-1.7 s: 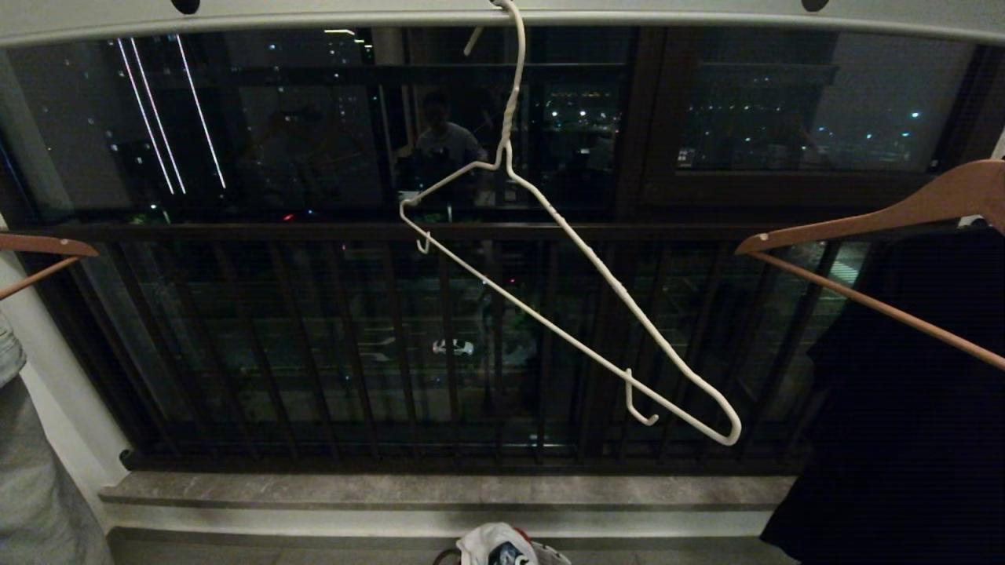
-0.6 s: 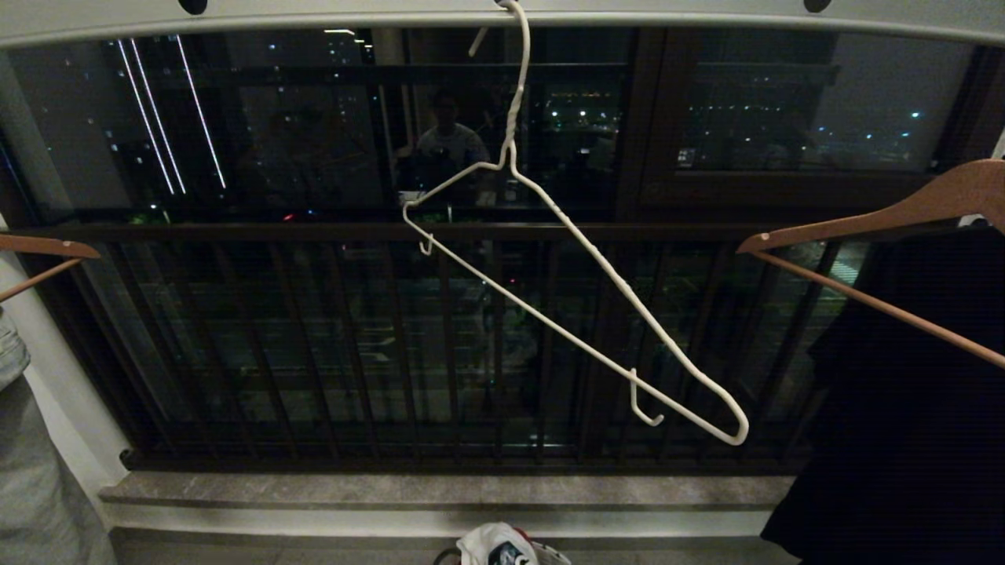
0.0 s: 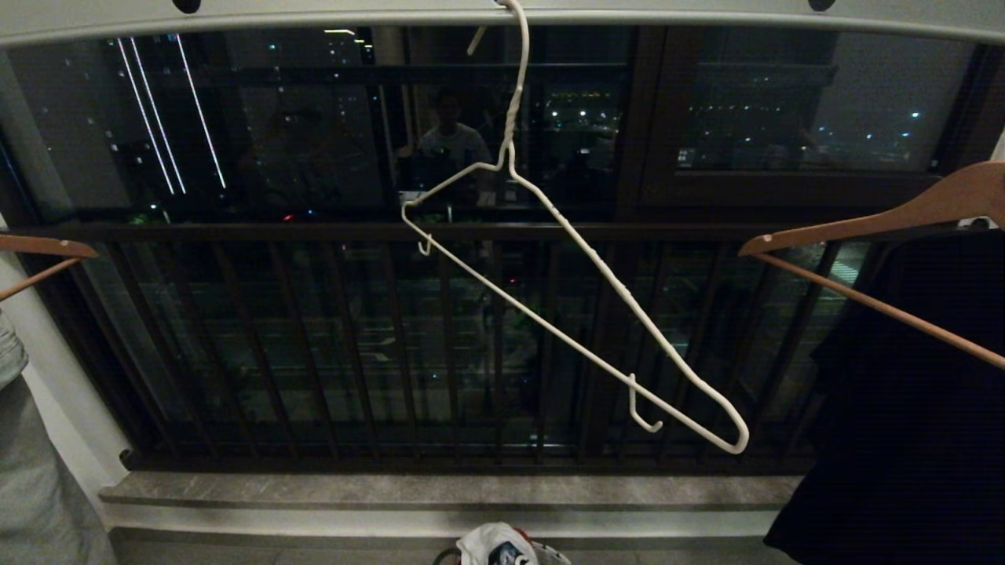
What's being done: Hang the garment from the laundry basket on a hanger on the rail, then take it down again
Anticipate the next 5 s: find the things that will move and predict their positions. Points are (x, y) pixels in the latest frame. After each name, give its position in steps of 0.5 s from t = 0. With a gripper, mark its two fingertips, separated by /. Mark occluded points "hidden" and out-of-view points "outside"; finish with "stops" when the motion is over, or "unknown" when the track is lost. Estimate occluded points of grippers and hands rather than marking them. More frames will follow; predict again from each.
white wire hanger: (561, 259) (563, 260) (554, 259) (558, 259) (561, 259) (566, 258) (554, 250) (545, 242) (549, 243) (543, 243) (560, 247)
robot's left gripper: outside outside outside (235, 259)/(238, 260) (430, 191)/(434, 191) (451, 223)/(523, 217) (489, 218)/(614, 207) (476, 226)/(627, 218) (502, 203)/(649, 207) (478, 211)/(621, 219) (431, 224)/(569, 236)

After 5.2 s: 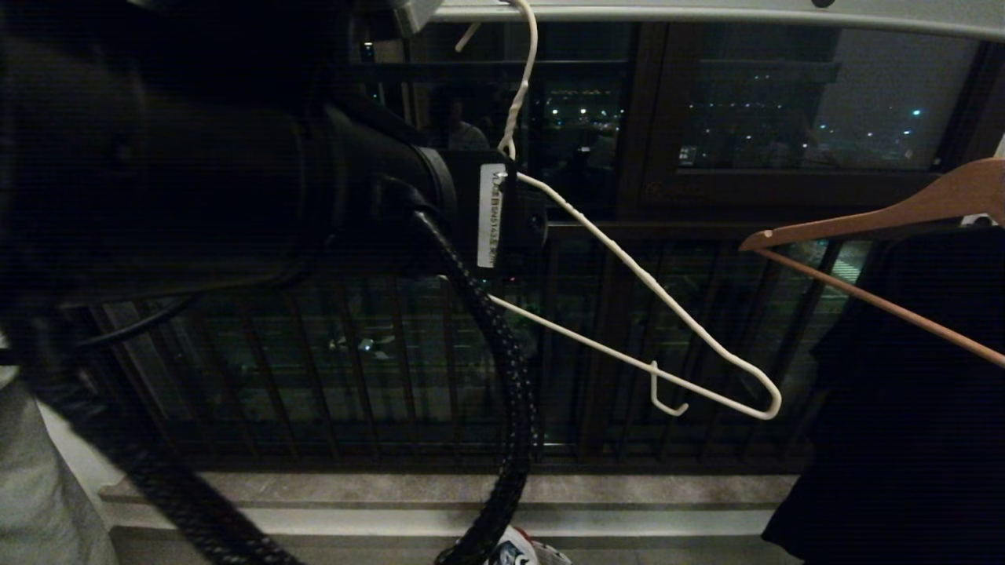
white wire hanger: (562, 251) (565, 251) (562, 265) (549, 265) (525, 267) (513, 266) (513, 262) (515, 254) (504, 245) (481, 250) (446, 282)
robot's left gripper: (407, 214)/(551, 222) (387, 197)/(554, 188) (432, 184)/(598, 175) (455, 203)/(613, 202) (452, 230)/(594, 231) (448, 248)/(585, 251) (454, 253)/(573, 256) (499, 253)/(521, 253) (499, 245)/(509, 245) (477, 242)/(487, 242) (437, 284)/(447, 285)

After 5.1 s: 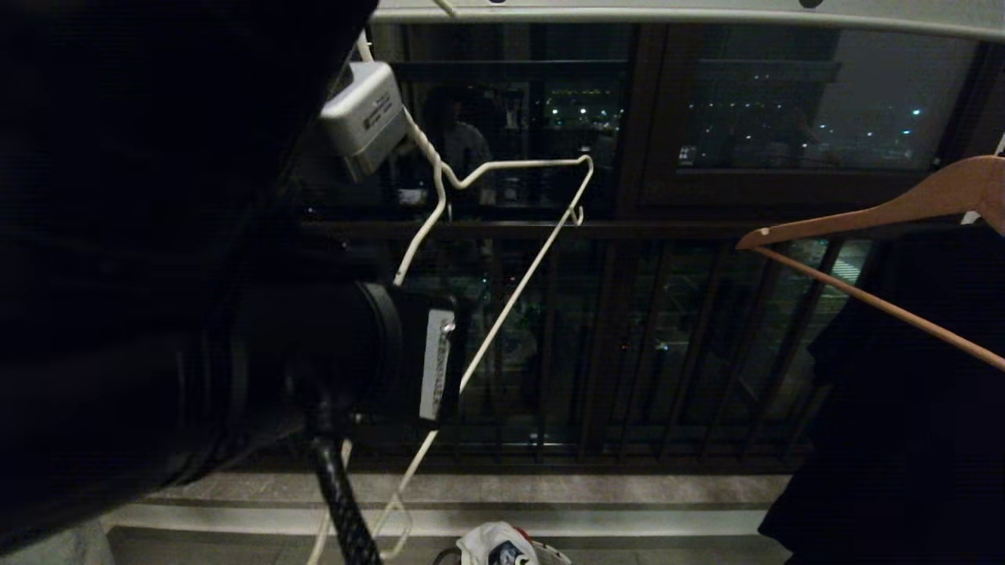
white wire hanger: (435, 292) (429, 368) (423, 424) (436, 446) (439, 461) (438, 457) (436, 454) (435, 452) (438, 457) stops
white T-shirt with blue print: (499, 551) (499, 551) (499, 551) (499, 551) (500, 550) (501, 549) (502, 547) (504, 542) (508, 534) (513, 525) (516, 515)
robot's left gripper: (429, 317)/(439, 319) (408, 389)/(416, 393) (393, 433)/(400, 437) (400, 460)/(405, 465) (401, 482)/(406, 487) (398, 476)/(403, 481) (394, 472)/(400, 478) (394, 474)/(399, 479) (396, 478)/(401, 484) (396, 478)/(401, 484) (393, 485)/(398, 492)

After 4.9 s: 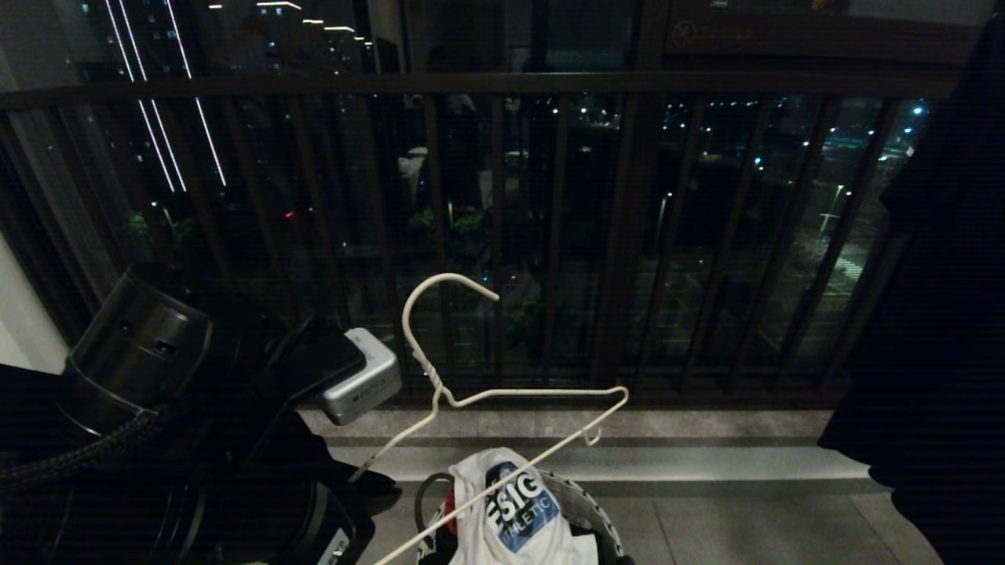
white wire hanger: (440, 460) (438, 467) (436, 462) (433, 455) (430, 449) (425, 441) (420, 433) (415, 425) (407, 418) (396, 405) (377, 375)
white T-shirt with blue print: (515, 518) (518, 506) (518, 502) (518, 498) (518, 494) (519, 487) (519, 479) (520, 471) (522, 462) (524, 455) (525, 454)
robot's left gripper: (395, 481)/(400, 487) (391, 486)/(396, 493) (391, 484)/(396, 490) (390, 476)/(395, 483) (388, 471)/(393, 478) (386, 467)/(391, 473) (383, 459)/(388, 465) (380, 457)/(386, 464) (376, 453)/(381, 460) (369, 450)/(374, 456) (352, 425)/(358, 431)

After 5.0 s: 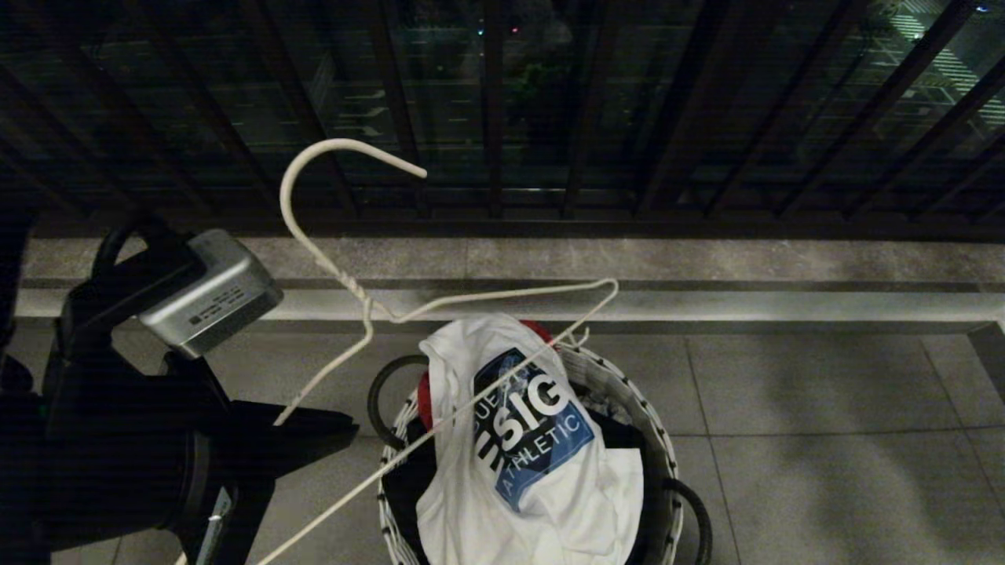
white wire hanger: (377, 375) (369, 361) (372, 361) (346, 339) (311, 309) (273, 267) (253, 246) (219, 220) (209, 213) stops
robot's left gripper: (352, 425)/(358, 431) (350, 410)/(356, 416) (356, 410)/(361, 415) (334, 388)/(340, 393) (309, 359)/(315, 363) (280, 314)/(286, 316) (264, 293)/(270, 296) (233, 267)/(240, 270) (223, 262)/(230, 264) stops
robot's right gripper: outside outside outside outside (872, 418)/(873, 418) (693, 358)/(694, 358) (567, 364)/(570, 363) (476, 383)/(529, 367) (457, 418)/(528, 395) (499, 420)/(502, 419) (550, 434)/(551, 433)

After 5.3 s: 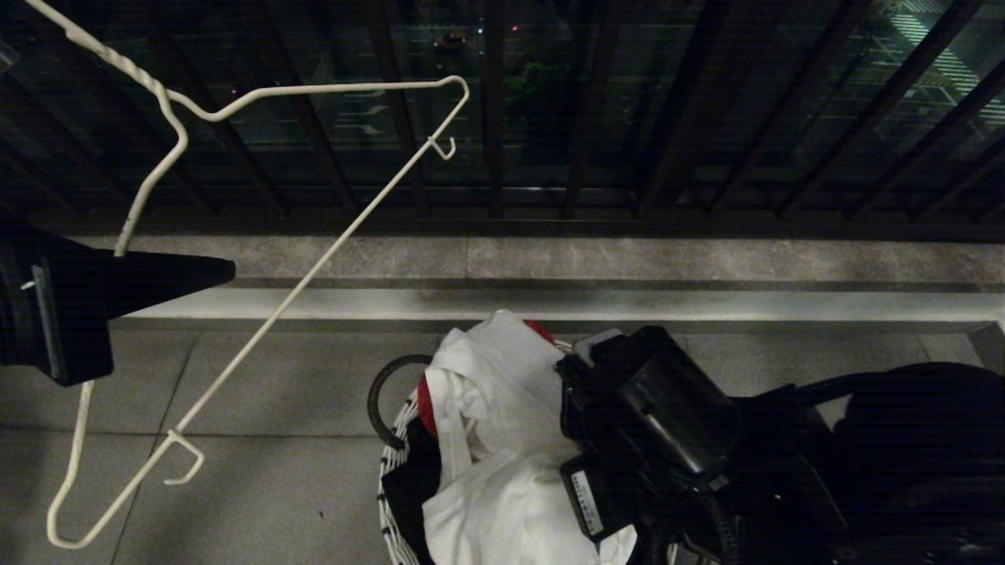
white wire hanger: (207, 210) (210, 212) (208, 213) (206, 208) (202, 198) (194, 188) (184, 181) (173, 176) (164, 173) stops
robot's left gripper: (224, 261)/(231, 263) (226, 262)/(232, 264) (226, 263)/(233, 265) (223, 260)/(229, 262) (221, 251)/(227, 253) (216, 242)/(223, 244) (207, 234)/(214, 235) (186, 226)/(193, 227) stops
robot's right gripper: (591, 463)/(593, 462) (685, 543)/(687, 541) outside outside (603, 486)/(656, 446) (533, 427)/(535, 426) (484, 438)/(504, 422) (451, 424)/(501, 383) (460, 429)/(514, 377) (491, 393)/(549, 344) (486, 355)/(553, 307)

